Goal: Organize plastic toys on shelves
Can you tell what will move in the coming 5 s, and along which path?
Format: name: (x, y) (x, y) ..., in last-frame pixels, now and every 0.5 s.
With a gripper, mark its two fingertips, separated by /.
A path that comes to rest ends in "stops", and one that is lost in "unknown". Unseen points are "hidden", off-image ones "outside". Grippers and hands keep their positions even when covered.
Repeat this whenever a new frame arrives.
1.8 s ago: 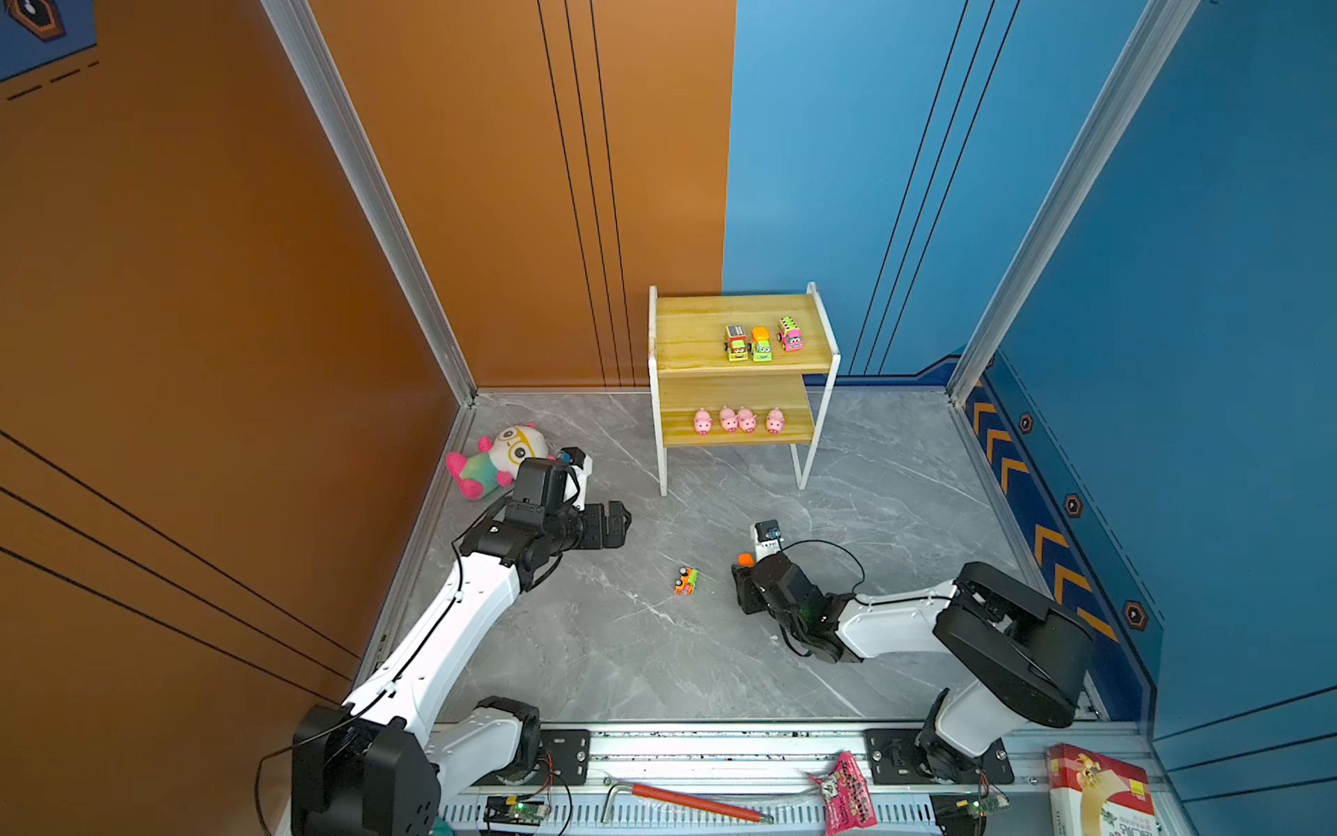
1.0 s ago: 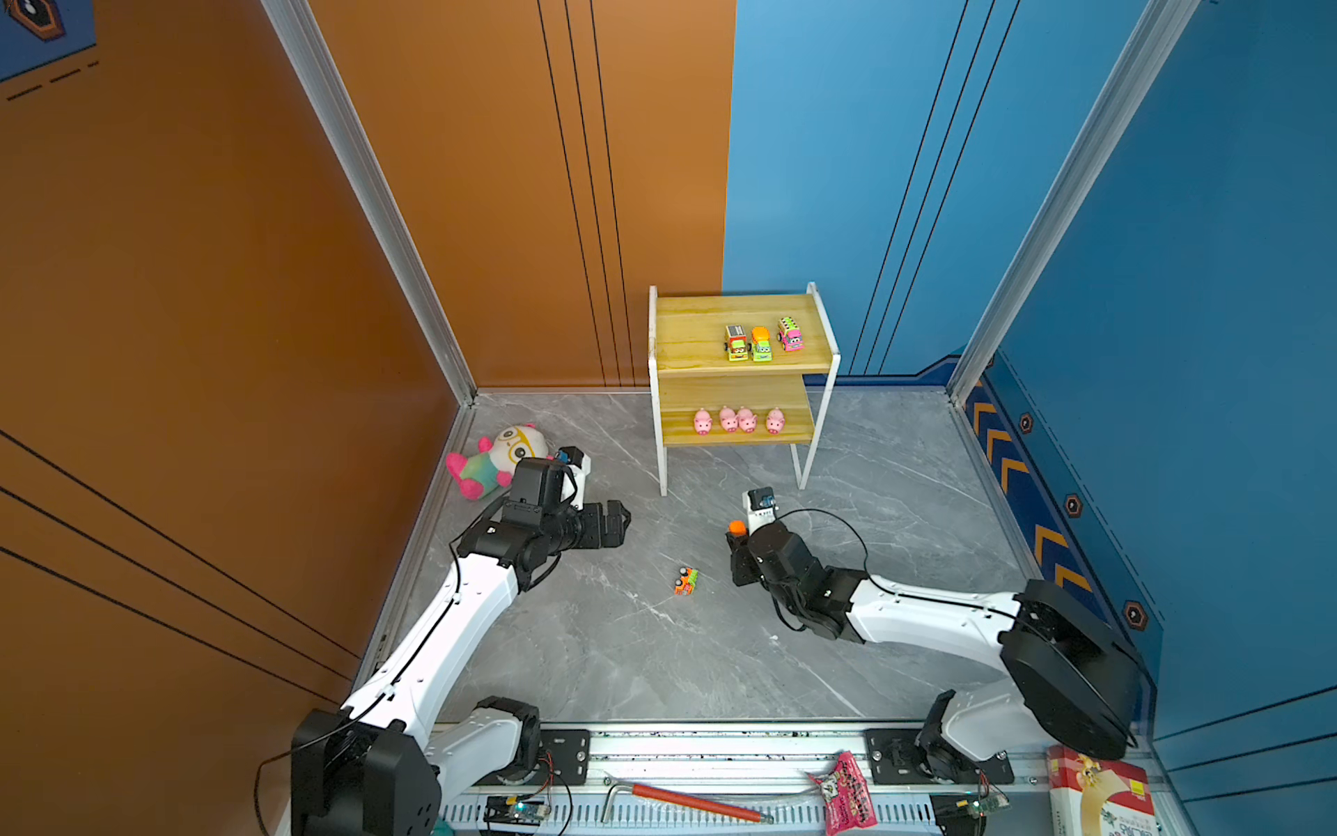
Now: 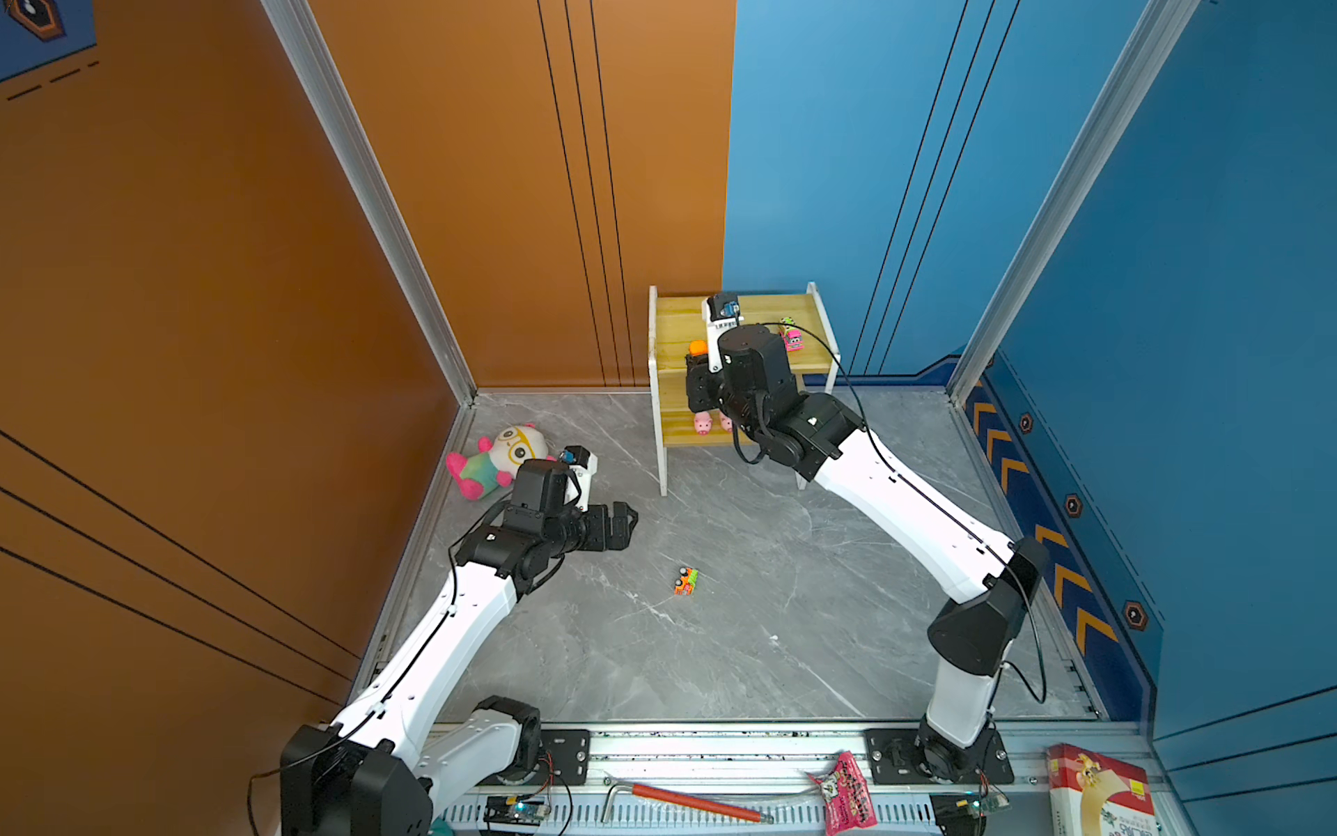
robot's left gripper: (587, 516)/(636, 517) (588, 516)/(637, 518) (589, 516)/(638, 519) (589, 516)/(638, 519) (589, 517)/(638, 519) (593, 519)/(644, 524) (642, 557)/(690, 583) (679, 559)/(711, 581) (673, 565)/(700, 582) (676, 572)/(700, 582) (681, 574)/(698, 578)
robot's right gripper: (691, 358)/(705, 355) (684, 342)/(698, 339) (697, 341)/(711, 339) (696, 330)/(719, 327) (696, 315)/(727, 310) (744, 375)/(788, 366) (772, 518)/(809, 512) (799, 545)/(834, 544) stops

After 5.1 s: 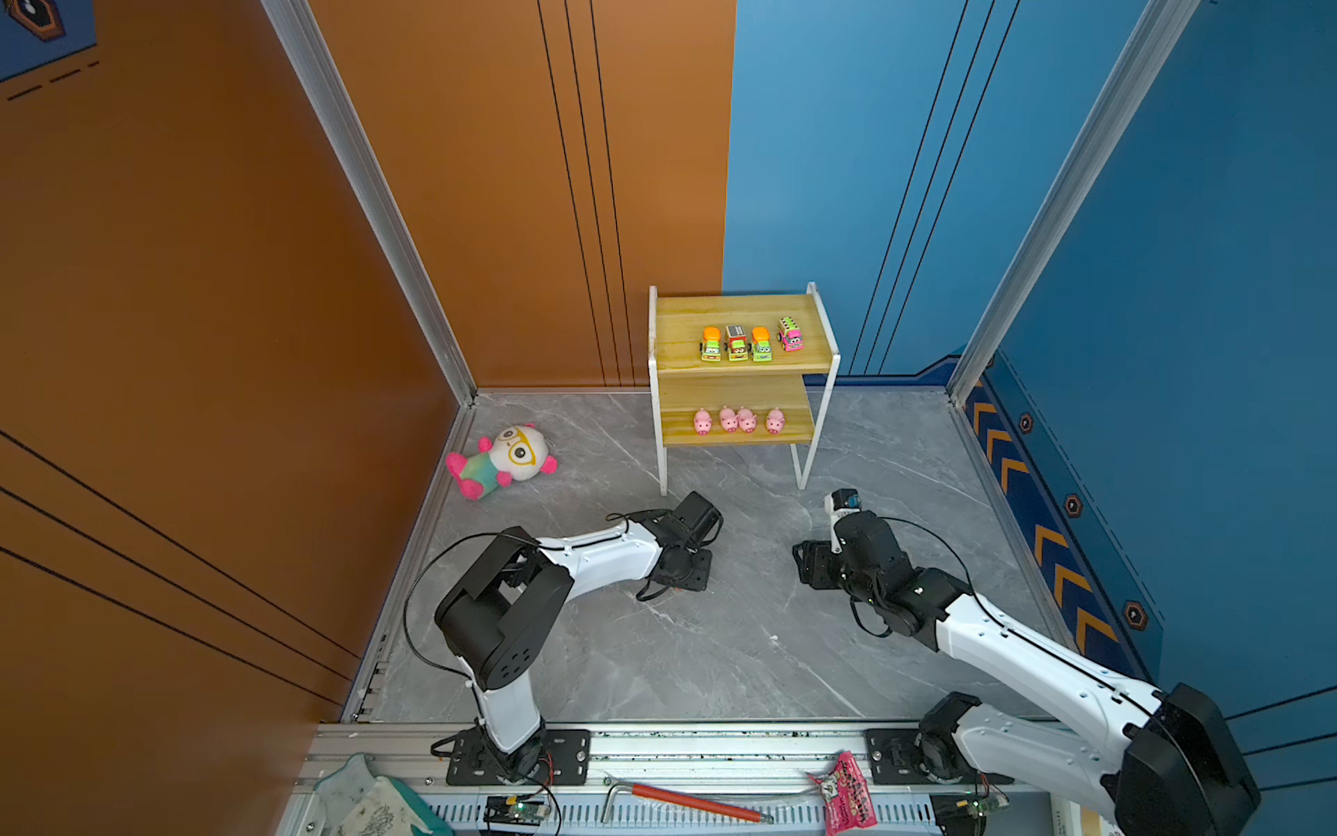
lime and orange toy truck: hidden (706, 566) hidden hidden hidden (706, 568) (706, 568) (697, 552) (688, 530) (689, 517) (686, 518)
robot's left gripper: (682, 573)/(699, 577) (690, 541)/(708, 537) (671, 535)/(690, 529) (689, 550)/(716, 560) (699, 547)/(727, 564) (703, 555)/(727, 571) (707, 558)/(721, 567) (695, 540)/(708, 541) (685, 520)/(695, 513) (680, 508)/(687, 499) (677, 512)/(684, 502)
robot's right gripper: (794, 551)/(826, 551) (758, 556)/(787, 552) (728, 568)/(756, 566) (768, 543)/(795, 549) (778, 553)/(806, 559) (780, 551)/(808, 558) (780, 553)/(807, 560) (773, 556)/(801, 559) (702, 575)/(729, 565) (685, 546)/(710, 536) (676, 529)/(699, 521)

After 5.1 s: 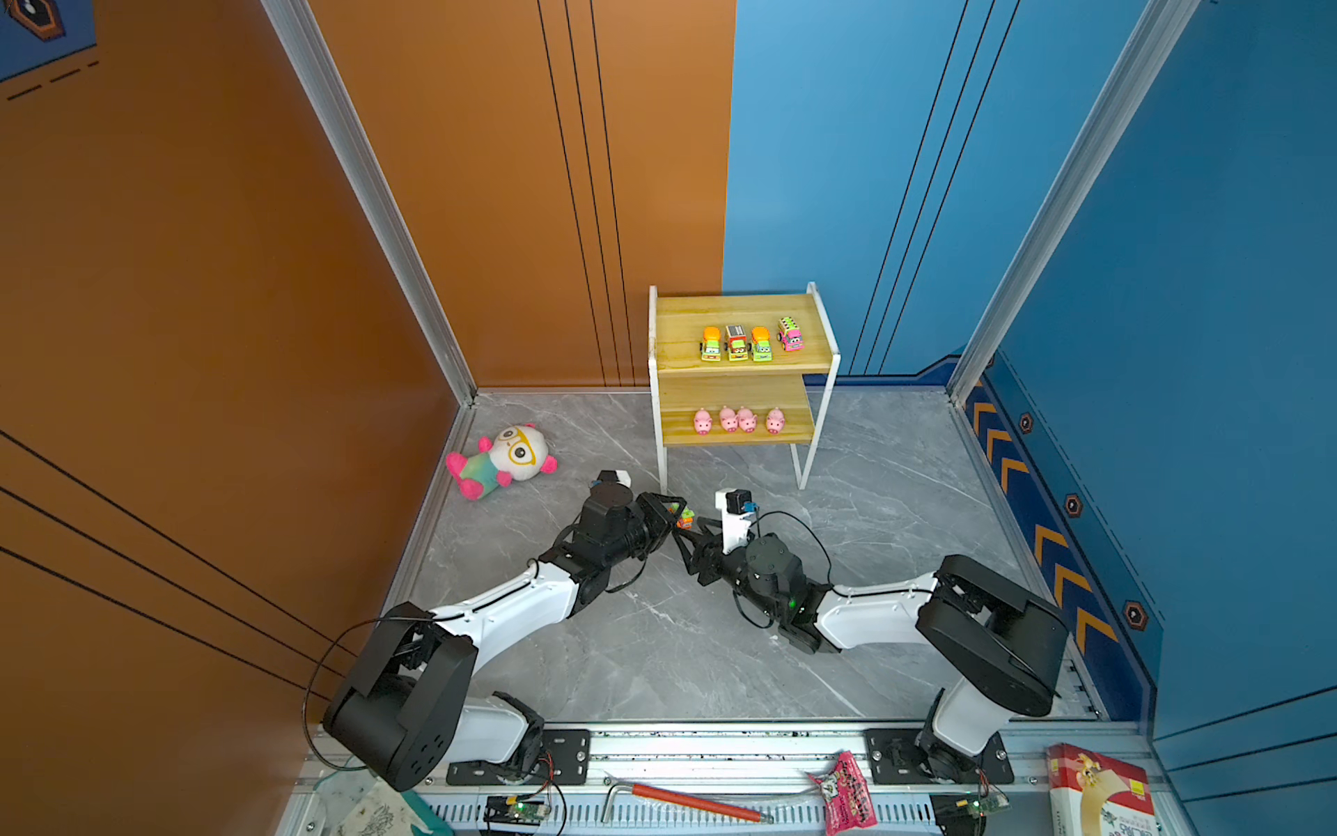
lime and orange toy truck: (685, 518) (685, 514) (683, 512) (685, 518) (689, 556) (686, 572) (686, 573) (687, 571) (687, 573) (689, 573) (684, 502)
robot's left gripper: (677, 512)/(684, 501) (676, 509)/(683, 498) (675, 509)/(682, 498) (673, 513)/(683, 497) (651, 536)/(674, 514) (602, 551)/(635, 530) (580, 509)/(619, 493) stops
robot's right gripper: (675, 530)/(697, 521) (674, 522)/(693, 516) (673, 515)/(684, 512) (675, 522)/(686, 518) (684, 566)/(695, 560) (685, 585)/(697, 578) (677, 586)/(698, 574) (680, 581)/(694, 572) (679, 582)/(694, 573) (682, 579)/(692, 573) (679, 545)/(690, 539)

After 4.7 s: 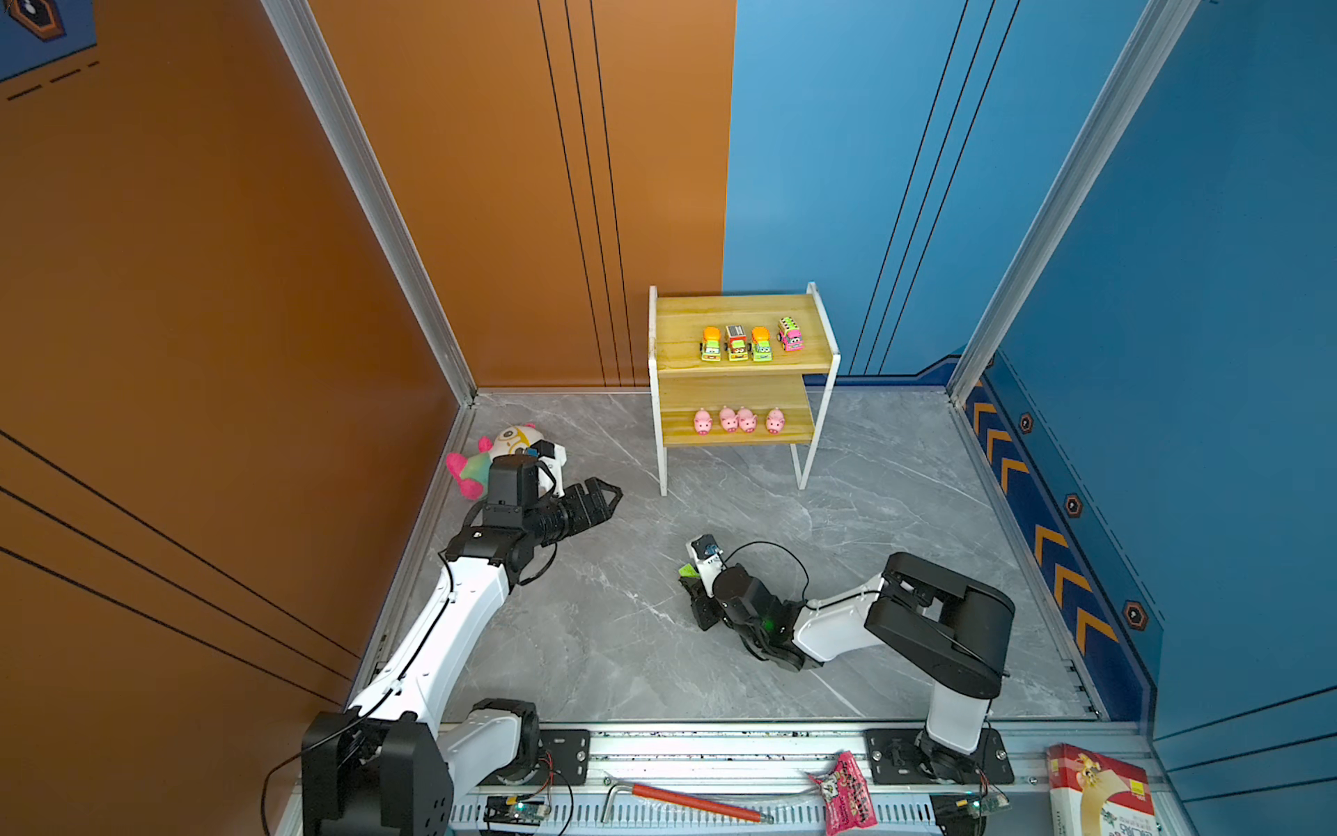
lime and orange toy truck: (689, 573) (682, 466) (668, 376) (661, 345) hidden hidden hidden hidden (679, 349) stops
robot's left gripper: (586, 508)/(620, 493) (585, 507)/(619, 492) (590, 506)/(623, 492) (596, 508)/(630, 497) (597, 508)/(631, 497) (597, 508)/(631, 497) (597, 508)/(631, 497) (596, 509)/(630, 497) (548, 508)/(597, 494) (517, 520)/(569, 513) (517, 510)/(568, 506)
robot's right gripper: (684, 579)/(694, 573) (673, 504)/(684, 498) (661, 384)/(674, 380) (653, 351)/(667, 347) (670, 340)/(684, 338) (670, 339)/(683, 337) (667, 336)/(687, 334) (663, 320)/(705, 314) (864, 403)/(932, 406) (893, 522)/(949, 535) (878, 491)/(930, 501)

